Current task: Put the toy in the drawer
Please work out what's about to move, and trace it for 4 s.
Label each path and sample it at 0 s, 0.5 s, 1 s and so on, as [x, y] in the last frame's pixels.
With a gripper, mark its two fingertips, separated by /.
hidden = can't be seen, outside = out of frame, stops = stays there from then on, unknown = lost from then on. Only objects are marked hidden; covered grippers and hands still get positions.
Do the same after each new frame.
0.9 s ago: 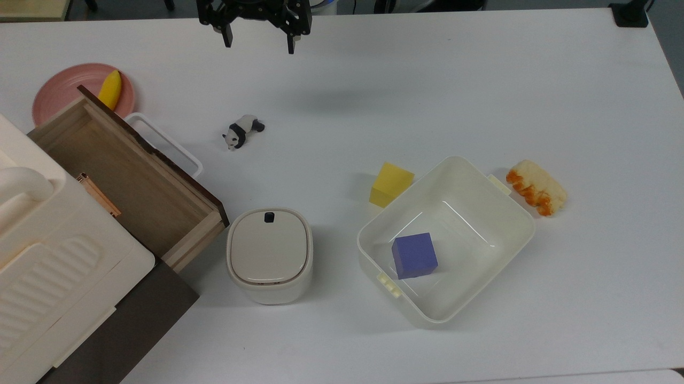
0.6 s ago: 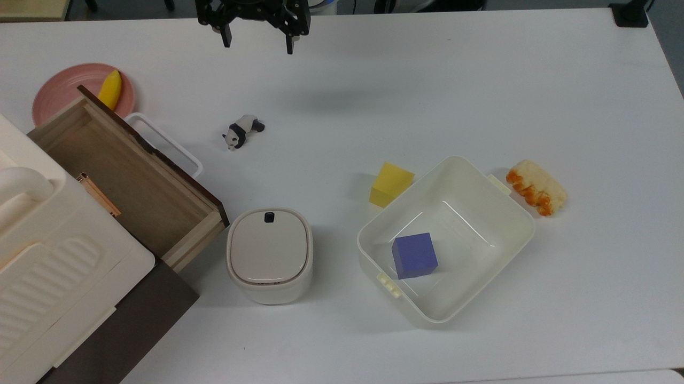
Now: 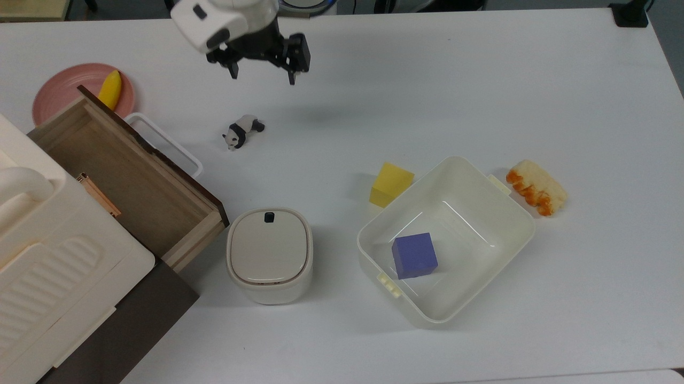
black and white panda toy: [243, 132] [243, 132] [243, 132] [243, 132] [237, 121] [207, 112] [138, 136] [119, 191] [113, 197]
gripper: [238, 73]/[291, 78] [239, 86]/[285, 100] [223, 113]/[261, 130] [234, 123]/[259, 134] [232, 116]/[248, 122] [201, 102]/[221, 107] [124, 131]/[146, 137] [83, 132]/[141, 145] [165, 126]/[222, 137]

